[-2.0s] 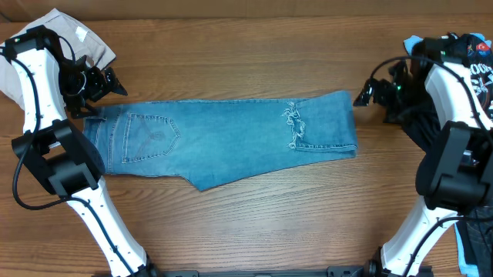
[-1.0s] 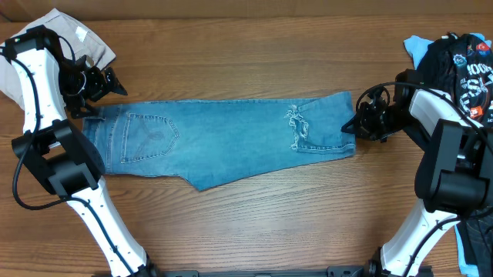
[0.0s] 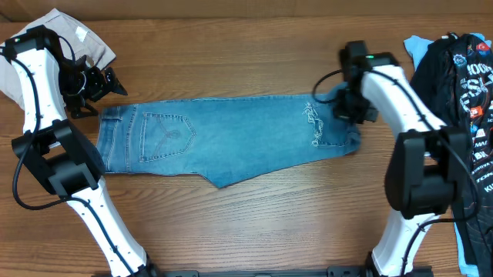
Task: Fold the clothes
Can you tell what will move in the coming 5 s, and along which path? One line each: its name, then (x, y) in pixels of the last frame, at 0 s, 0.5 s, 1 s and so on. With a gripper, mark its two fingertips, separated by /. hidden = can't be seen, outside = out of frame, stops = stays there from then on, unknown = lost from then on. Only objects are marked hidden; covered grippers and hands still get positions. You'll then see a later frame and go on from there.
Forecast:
blue jeans: (224, 135) (215, 136) (210, 137) stops
robot's right gripper: (349, 121)/(350, 121) (315, 118)/(315, 118) (281, 122)/(285, 123) (254, 133)/(268, 134) (274, 111)/(288, 113) (265, 106)/(271, 108) (263, 118)/(264, 118) (275, 113)/(280, 117) (276, 140)/(282, 145) (288, 133)/(296, 138) (312, 109)/(339, 117)

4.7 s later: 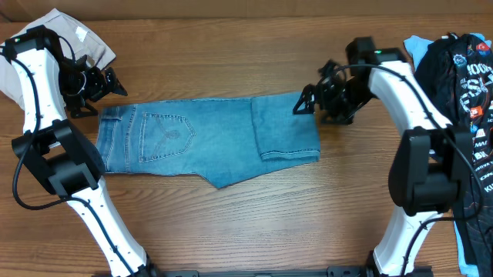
blue jeans: (207, 136) (207, 136) (207, 136) (217, 133) (229, 129) (241, 125) (236, 127) stops
robot's right gripper: (295, 112)/(321, 121) (309, 116)/(333, 124) (299, 132)/(311, 137) (307, 139)/(307, 139) (350, 116)/(351, 117) (304, 116)/(305, 116) (249, 125)/(272, 125) (272, 100)/(282, 102) (257, 120)/(263, 123) (262, 120)/(265, 123) (252, 148)/(264, 157)

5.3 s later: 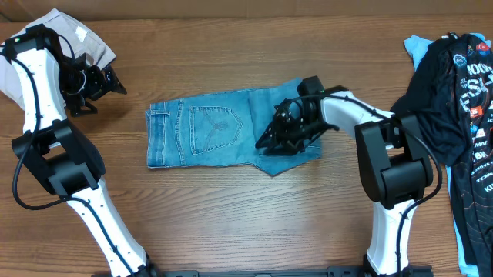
blue jeans: (236, 129) (236, 129) (236, 128) (237, 128) (236, 127) (184, 113) (204, 109) (230, 105) (255, 103) (267, 103) (269, 104)
robot's left gripper: (99, 111)/(127, 92) (114, 108)/(141, 92) (138, 125)/(161, 108) (158, 128)/(169, 119) (161, 123)/(161, 122) (114, 92)/(115, 92) (159, 80)/(159, 80) (207, 69)/(208, 68) (236, 65)/(237, 65) (275, 68)/(276, 68) (276, 72)/(277, 72)
robot's right gripper: (257, 146)/(265, 152) (270, 85)/(295, 99) (275, 79)/(302, 93) (276, 79)/(303, 92) (277, 80)/(304, 92) (282, 82)/(312, 93) (293, 79)/(324, 90) (305, 101)/(319, 106) (306, 121)/(314, 124) stops

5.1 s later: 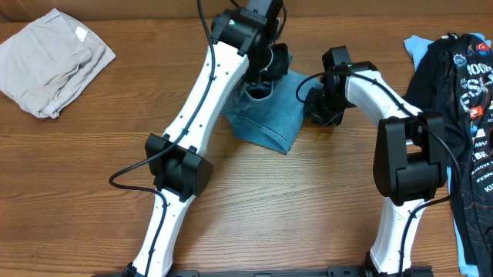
robot's left gripper: (278, 74)/(279, 74) (285, 82)/(289, 82) (288, 82)/(294, 82) (298, 88)/(316, 87) (244, 74)/(262, 70) (224, 86)/(247, 82) (202, 85)/(233, 79) (199, 82)/(234, 76) (178, 80)/(211, 71) (113, 87)/(146, 74) (43, 87)/(43, 87)
robot's right gripper: (304, 118)/(312, 122) (305, 119)/(313, 123) (314, 113)/(321, 117) (317, 113)/(324, 118) (345, 84)/(351, 88) (289, 78)/(291, 79) (290, 100)/(291, 100) (291, 83)/(294, 88) (262, 129)/(264, 131) (272, 114)/(287, 124) (276, 110)/(292, 119)

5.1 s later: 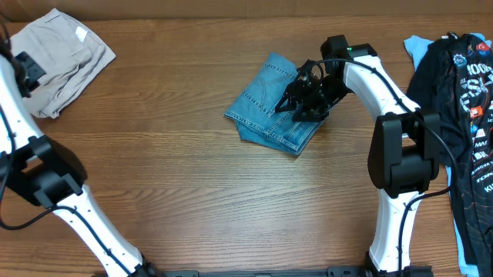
folded beige garment: (52, 63) (52, 63) (54, 63) (60, 62) (70, 58) (73, 58) (71, 58) stops
robot's left gripper: (29, 89)/(29, 89) outside (34, 100)/(34, 100) (60, 100)/(60, 100) (101, 82)/(101, 82) (98, 82)/(98, 82) (83, 84)/(84, 83) (73, 84)/(84, 77) (103, 48)/(133, 36) (208, 48)/(235, 49) (233, 78)/(257, 80)
robot's right gripper: (277, 111)/(293, 119) (279, 114)/(293, 121) (280, 116)/(293, 123) (280, 116)/(293, 122) (280, 116)/(293, 122) (282, 118)/(293, 124) (283, 121)/(293, 126) (285, 117)/(295, 122) (292, 82)/(322, 95) (317, 74)/(346, 90) (317, 74)/(346, 89)

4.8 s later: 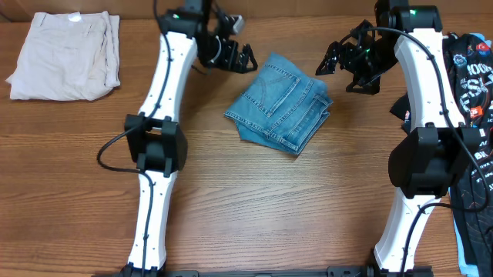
blue jeans: (280, 105) (280, 105) (281, 105) (273, 95) (220, 67) (172, 49) (144, 46) (124, 39) (105, 39) (92, 39) (86, 38)
robot's left gripper: (230, 64)/(256, 67) (237, 83)/(260, 84) (250, 91)/(262, 93) (254, 86)/(255, 86) (185, 56)/(186, 56) (145, 44)/(146, 44) (117, 42)/(118, 42) (100, 26)/(101, 26) (77, 27)/(78, 27) (59, 28)/(60, 28) (54, 29)/(55, 29)
robot's right gripper: (317, 74)/(346, 89) (317, 74)/(347, 89) (317, 74)/(347, 89) (317, 76)/(347, 91) (318, 79)/(347, 94) (318, 83)/(348, 98) (318, 83)/(348, 100) stops

